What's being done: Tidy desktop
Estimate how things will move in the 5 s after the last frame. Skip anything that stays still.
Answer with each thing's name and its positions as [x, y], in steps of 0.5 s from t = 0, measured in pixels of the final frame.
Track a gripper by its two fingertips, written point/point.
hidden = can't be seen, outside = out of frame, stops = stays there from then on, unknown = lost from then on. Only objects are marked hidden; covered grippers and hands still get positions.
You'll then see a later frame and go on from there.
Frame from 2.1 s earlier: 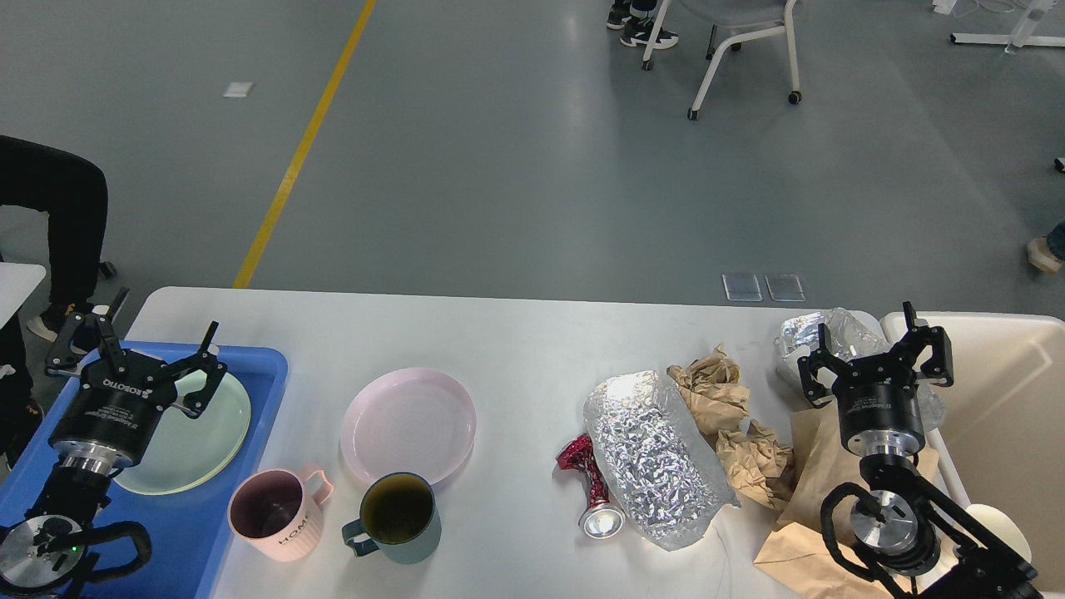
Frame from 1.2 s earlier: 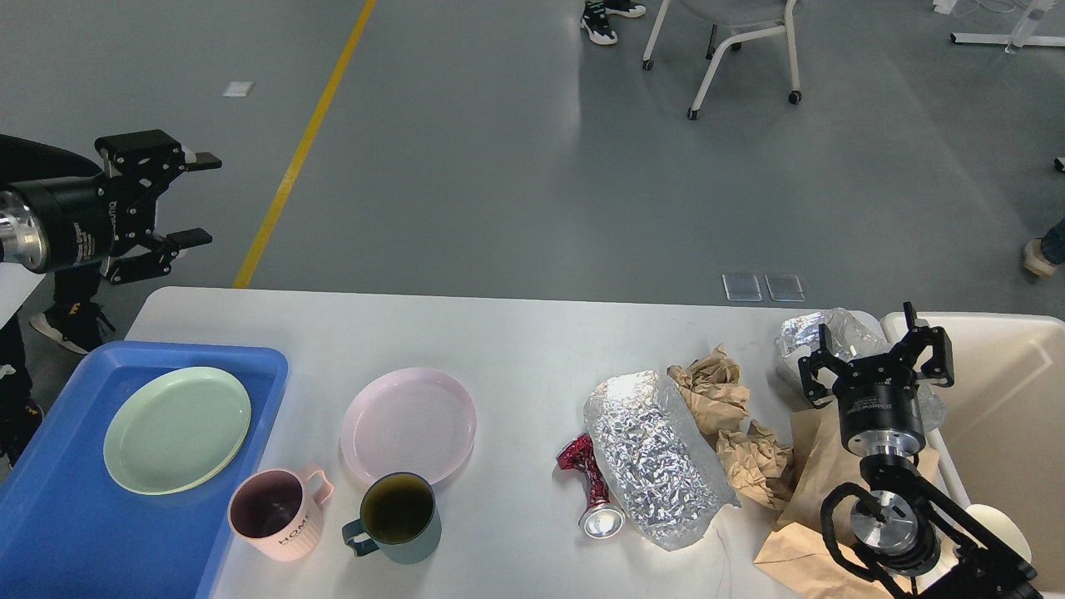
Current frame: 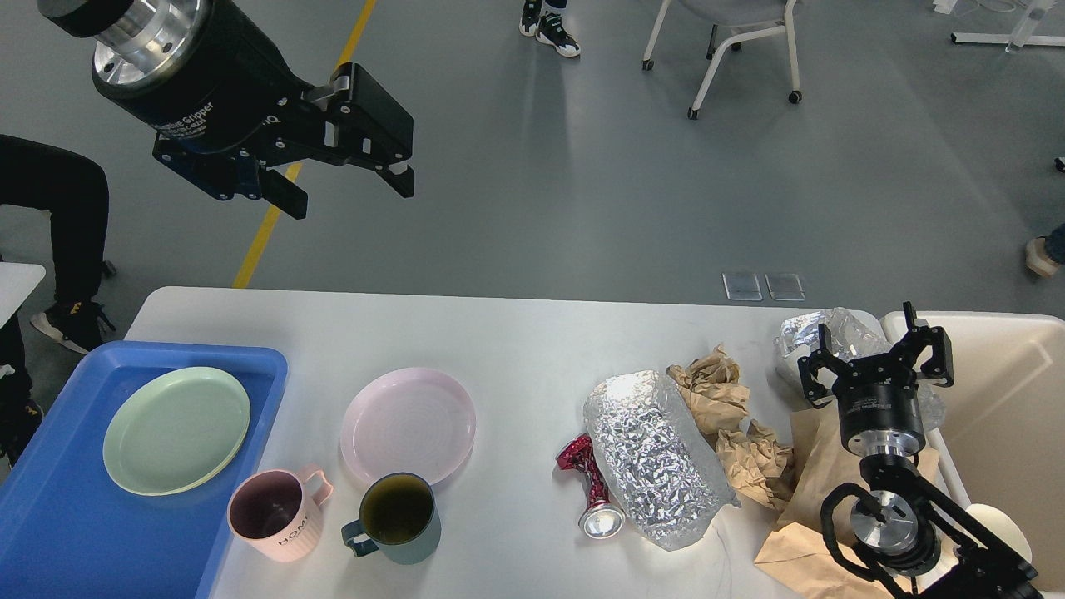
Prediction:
pink HOME mug: [280, 514] [280, 514] [280, 514] [280, 514] [280, 514] [280, 514] [280, 514] [281, 514] [279, 503] [208, 451] [107, 415]
robot's left gripper: [421, 186]/[322, 204] [385, 249]/[278, 275] [332, 350]/[240, 379] [251, 414]/[163, 446] [297, 482]/[229, 526] [280, 507]/[213, 547] [276, 508]/[215, 543] [260, 523]/[251, 529] [256, 528]/[256, 528] [173, 473]/[173, 473] [66, 406]/[66, 406]

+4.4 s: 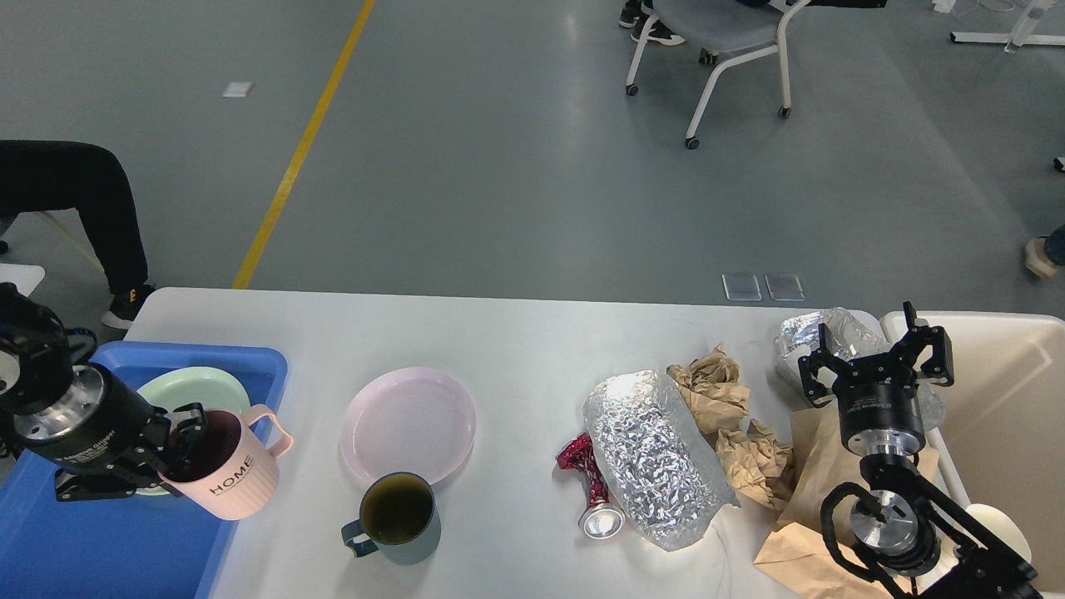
pink HOME mug: [226, 464] [119, 407] [65, 467] [94, 538] [112, 549] [131, 561] stops
robot's left gripper: [200, 492]/[200, 492] [75, 405]/[75, 405] outside [65, 565]/[65, 565] [82, 569]/[80, 570] [110, 540]/[33, 587] [88, 502]/outside [177, 301]/[70, 322] [354, 263]/[249, 281] [386, 376]/[296, 397] [363, 478]/[287, 487]

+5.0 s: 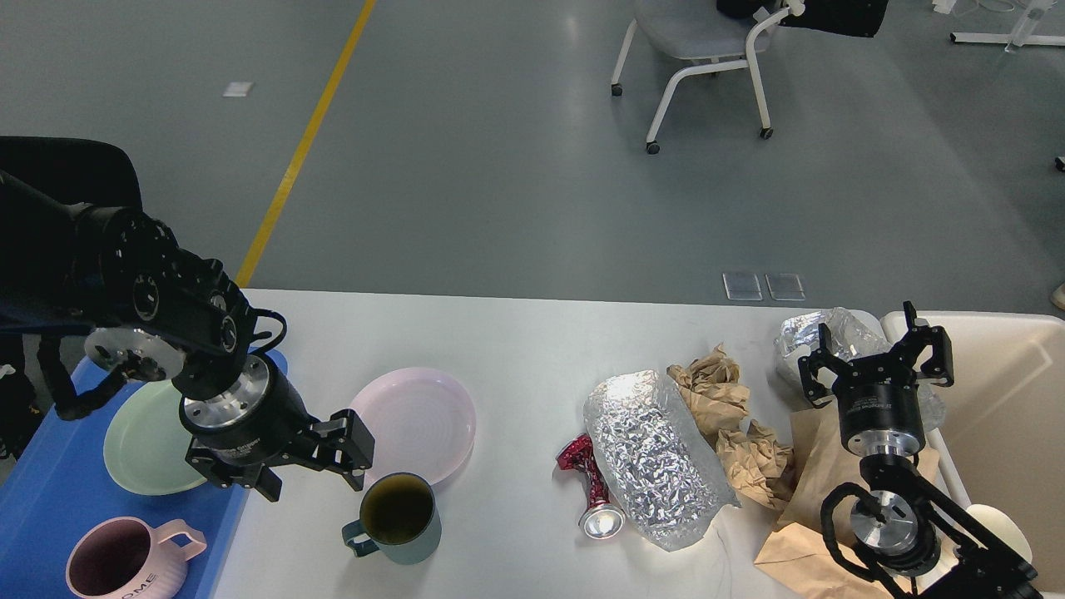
dark teal mug: [396, 517] [396, 517] [396, 517] [394, 517] [378, 507] [343, 480] [285, 392] [163, 358] [25, 444] [2, 516] [25, 523]
robot's left gripper: [363, 477]/[287, 487] [388, 487]/[323, 491] [401, 505]/[347, 507] [366, 508]/[344, 508] [354, 508]/[354, 508] [332, 492]/[332, 492] [250, 372]/[250, 372] [148, 348]/[148, 348] outside outside outside

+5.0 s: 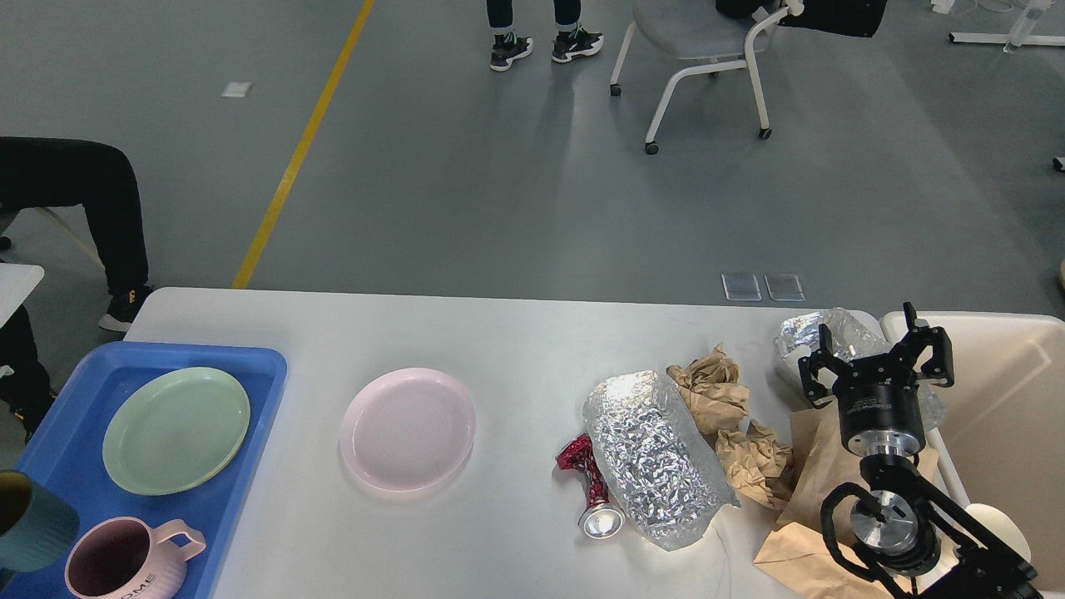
dark teal mug: [25, 522] [30, 537] [27, 543] stops
robot's left gripper: outside outside [6, 504]/outside outside [156, 300]/[66, 328] [272, 240]/[163, 255] [281, 271]/[175, 287] [334, 373]/[258, 405] [362, 442]/[310, 491] [369, 439]/[323, 484] [375, 452]/[347, 481]

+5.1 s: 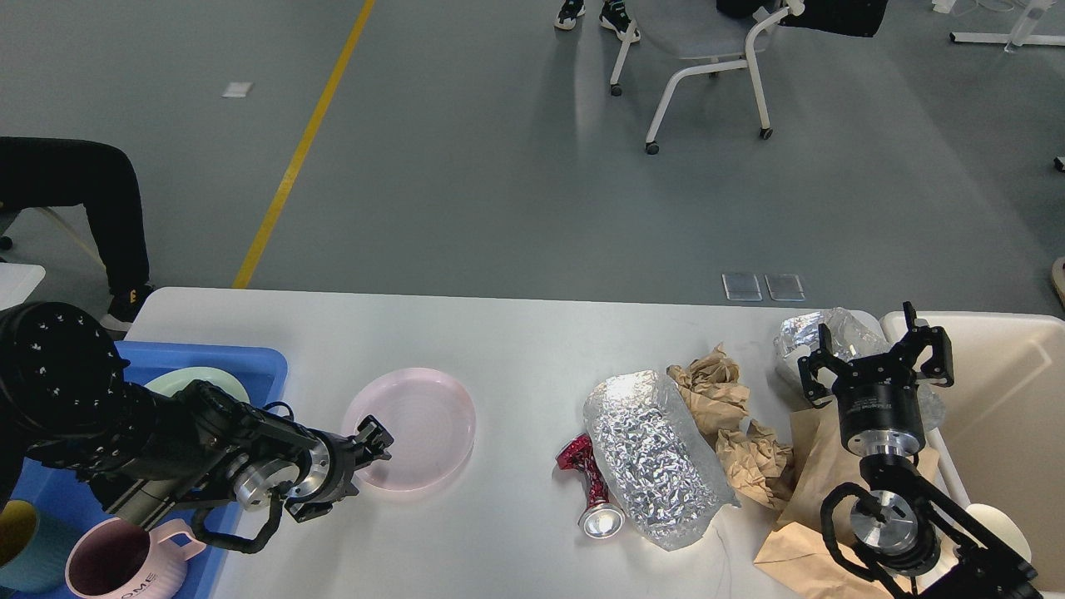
pink plate: [408, 429] [411, 428] [411, 428] [411, 436] [392, 392] [364, 312] [282, 280] [170, 334] [135, 397] [140, 416] [158, 423]
robot's left gripper: [378, 456]/[355, 480] [375, 461]/[362, 476] [370, 473]/[365, 478] [362, 481]/[362, 481] [330, 437]/[330, 437] [317, 330]/[317, 330] [201, 315]/[201, 315] [32, 412]/[32, 412] [52, 455]/[52, 455] [80, 457]/[80, 457] [108, 427]/[56, 477]

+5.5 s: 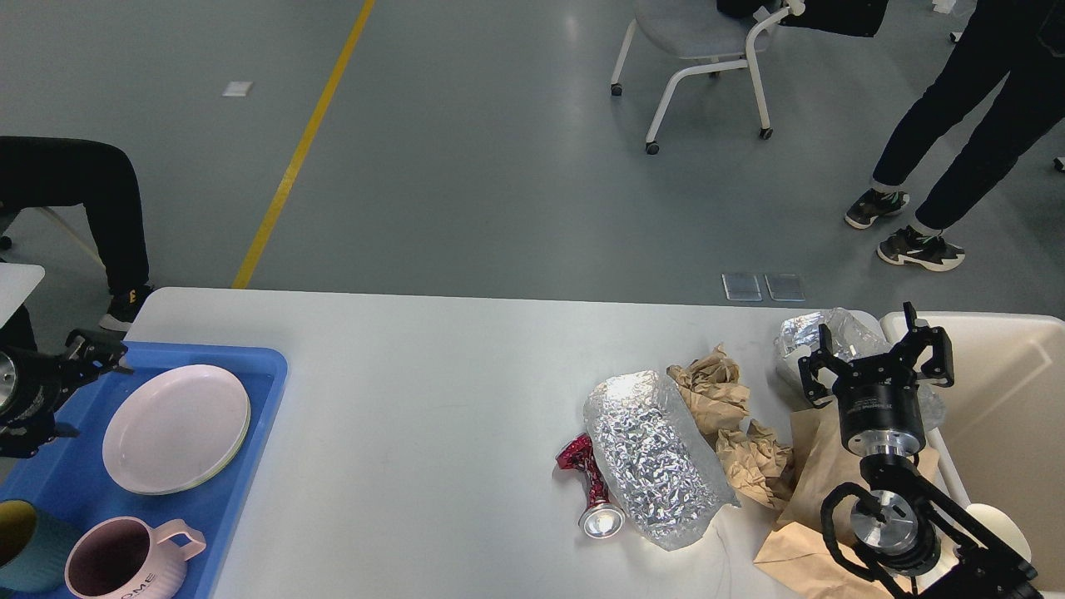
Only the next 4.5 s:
robot's left gripper: [121, 367]/[70, 425] [182, 201]/[199, 270] [184, 178]/[251, 221] [216, 265]/[284, 304] [198, 264]/[267, 303] [180, 259]/[250, 297] [179, 264]/[251, 295] [203, 281]/[273, 308] stops

